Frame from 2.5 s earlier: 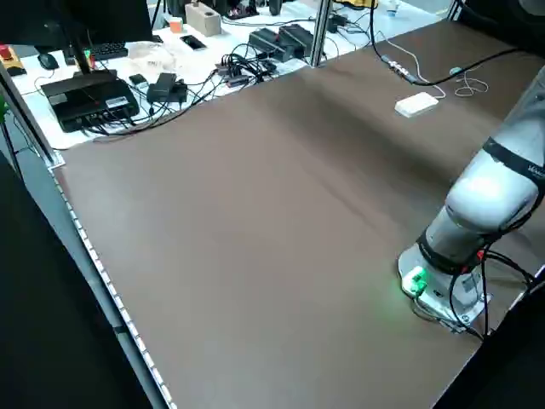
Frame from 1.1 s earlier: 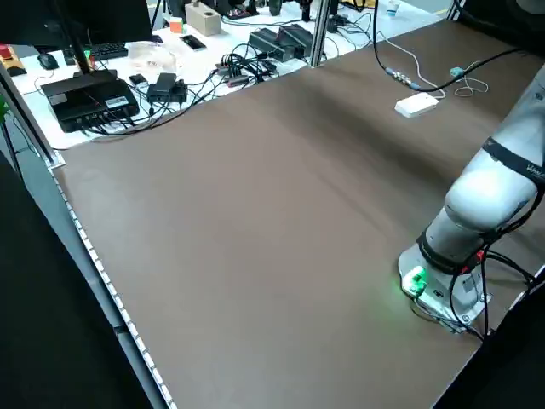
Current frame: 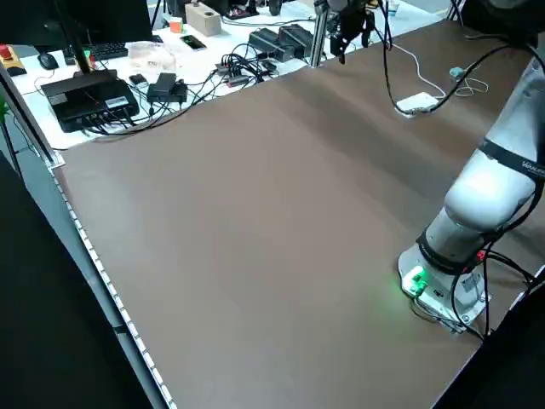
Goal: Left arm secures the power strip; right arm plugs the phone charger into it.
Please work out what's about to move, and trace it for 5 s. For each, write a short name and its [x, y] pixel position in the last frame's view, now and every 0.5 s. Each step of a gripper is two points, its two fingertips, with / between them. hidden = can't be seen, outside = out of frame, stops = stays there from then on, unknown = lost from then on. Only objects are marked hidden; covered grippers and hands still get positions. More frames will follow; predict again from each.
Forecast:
left gripper: [342, 63]/[365, 46] [357, 78]/[370, 66] [374, 88]/[379, 76] [391, 98]/[388, 84] [409, 107]/[397, 92] [414, 112]/[400, 95] [418, 117]/[403, 98] [423, 120]/[406, 101] stops
right gripper: outside outside outside outside [456, 49]/[443, 39] [458, 58]/[445, 48] [461, 67]/[448, 56] [463, 74]/[450, 64] [462, 76]/[451, 67] stops

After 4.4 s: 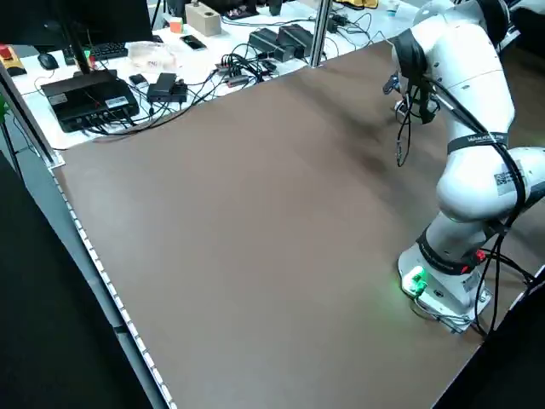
right gripper: [461, 77]/[452, 69] [459, 75]/[450, 67] [457, 73]/[448, 65] [454, 71]/[446, 63] [447, 76]/[438, 69] [439, 81]/[430, 74] [433, 86]/[424, 78] [431, 88]/[422, 81] [430, 90]/[422, 82] stops

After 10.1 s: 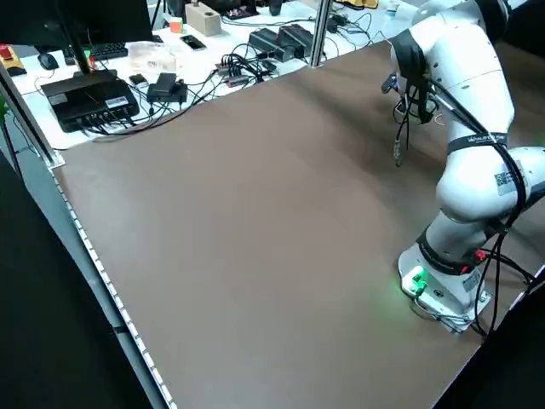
left gripper: [422, 120]/[410, 107] [422, 120]/[410, 107] [422, 120]/[410, 107] [422, 120]/[410, 107] [422, 120]/[410, 107] [423, 121]/[408, 105] [419, 116]/[403, 97] [407, 100]/[391, 83] [395, 84]/[380, 69] [365, 64]/[352, 47] outside
right gripper: [429, 101]/[421, 93] [429, 101]/[421, 93] [429, 101]/[421, 94] [430, 102]/[420, 93] [431, 102]/[418, 91] [432, 97]/[418, 85] [431, 84]/[417, 72] [430, 63]/[416, 51] [428, 41]/[414, 31] outside outside

